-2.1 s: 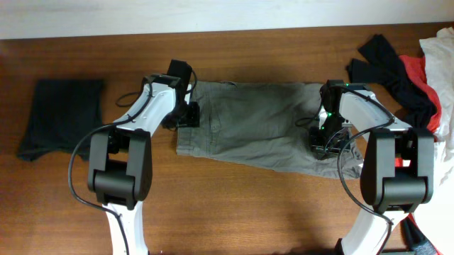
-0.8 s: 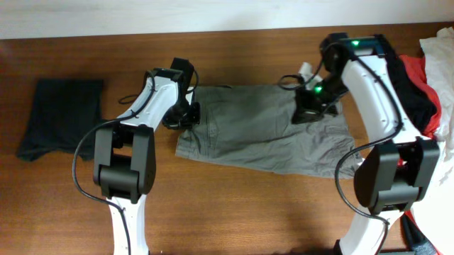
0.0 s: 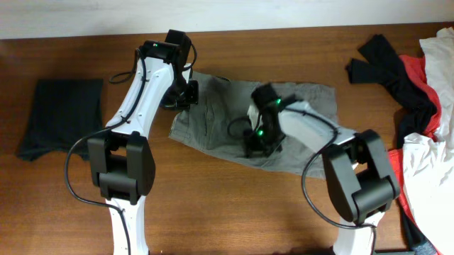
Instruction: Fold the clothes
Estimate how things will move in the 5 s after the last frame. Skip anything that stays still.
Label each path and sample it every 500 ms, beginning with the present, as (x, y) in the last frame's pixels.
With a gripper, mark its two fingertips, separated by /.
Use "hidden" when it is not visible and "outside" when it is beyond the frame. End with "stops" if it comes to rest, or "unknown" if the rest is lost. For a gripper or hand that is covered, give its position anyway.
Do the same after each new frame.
grey shorts: (258, 125) (256, 125) (255, 124) (253, 123) (252, 122) (250, 121) stops
robot's left gripper: (186, 109)/(188, 109) (185, 107)/(187, 107) (184, 105)/(186, 105) (185, 96)/(187, 96) (191, 98)/(193, 98) (190, 89)/(192, 89) (191, 89)/(193, 89) stops
robot's right gripper: (248, 158)/(248, 158) (250, 158)/(250, 158) (252, 121)/(252, 121) (246, 139)/(246, 139) (262, 101)/(262, 101) (247, 116)/(247, 116) (248, 111)/(249, 111) (247, 88)/(247, 88) (229, 98)/(229, 98) (252, 95)/(253, 96) (309, 118)/(309, 118)

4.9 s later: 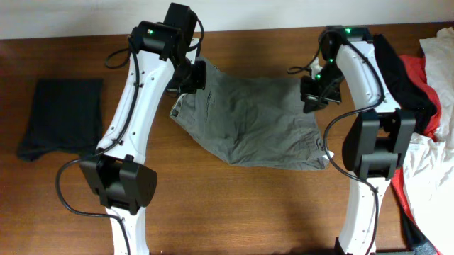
grey shorts: (250, 119) (250, 117) (250, 119) (253, 121) (254, 121) (255, 122) (256, 122) (259, 122) stops
robot's left gripper: (193, 88)/(195, 88) (199, 84)/(201, 84) (216, 80)/(218, 81) (237, 79)/(239, 79) (240, 85)/(242, 85) (241, 87)/(243, 88) (259, 98)/(261, 99) (267, 101)/(284, 106) (267, 104)/(267, 104) (279, 132)/(279, 132) (274, 152)/(274, 152)
robot's right gripper: (305, 112)/(305, 112) (305, 136)/(305, 136) (284, 137)/(284, 137) (281, 138)/(281, 138) (286, 133)/(286, 133) (302, 116)/(302, 116) (321, 115)/(321, 115) (321, 114)/(322, 114) (327, 93)/(328, 93) (306, 81)/(307, 81) (294, 94)/(296, 95)

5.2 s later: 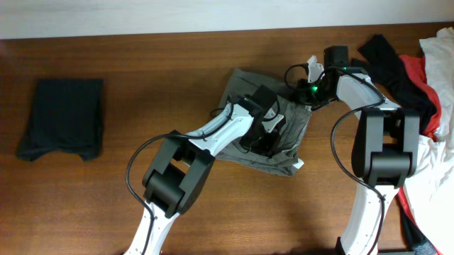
robot's left gripper: (273, 155)/(273, 155) (274, 152)/(274, 152) (291, 146)/(291, 146) (293, 159)/(293, 159) (293, 168)/(293, 168) (248, 123)/(252, 124) (219, 133)/(231, 136) (213, 140)/(225, 142) (198, 130)/(211, 132) (187, 107)/(188, 107) (255, 126)/(255, 126)
robot's right gripper: (292, 98)/(295, 98) (293, 88)/(296, 88) (302, 102)/(302, 102) (298, 112)/(298, 112) (298, 112)/(298, 112) (314, 85)/(319, 87) (321, 82)/(349, 92) stops

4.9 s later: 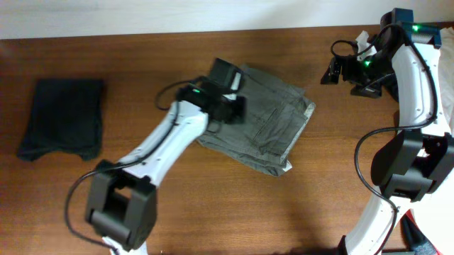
grey shorts: (258, 120) (257, 120) (245, 120) (234, 119) (223, 118) (223, 118) (221, 119) (214, 123) (211, 124) (208, 124) (207, 125)
robot's left gripper: (243, 115)/(243, 115) (267, 154)/(267, 154) (196, 135)/(199, 136) (182, 93)/(212, 100) (177, 126)/(209, 128) (177, 141)/(207, 138) (174, 143)/(204, 139) (161, 143)/(193, 142) (154, 138)/(184, 140) (149, 125)/(181, 129) (143, 126)/(176, 126)

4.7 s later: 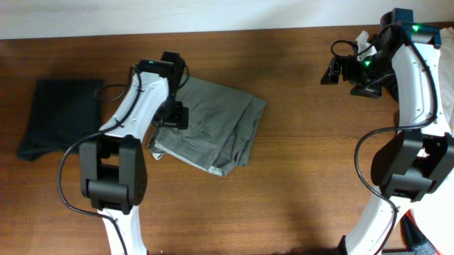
grey shorts: (207, 125) (207, 125) (207, 125) (207, 125) (207, 125) (206, 125) (202, 126) (202, 126) (202, 126) (202, 125) (181, 111)
robot's left gripper: (144, 126)/(177, 128) (147, 126)/(180, 127) (151, 135)/(183, 136) (154, 137)/(184, 137) (165, 138)/(181, 138) (156, 139)/(177, 139) (142, 117)/(175, 121) (138, 130)/(170, 132) (147, 137)/(177, 138) (166, 138)/(168, 138) (145, 111)/(148, 111)

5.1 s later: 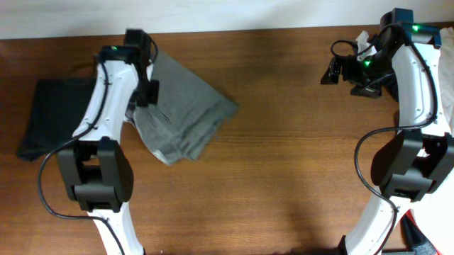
grey shorts: (177, 108) (135, 94) (100, 99) (80, 99) (76, 106) (75, 111) stops
robot's left gripper: (139, 103)/(141, 103) (99, 88)/(102, 88) (63, 97)/(66, 96) (40, 101)/(43, 100) (25, 108)/(39, 102) (16, 111)/(48, 96) (53, 104)/(53, 104) (83, 120)/(83, 120) (96, 127)/(96, 127) (47, 91)/(47, 91) (29, 120)/(29, 120)

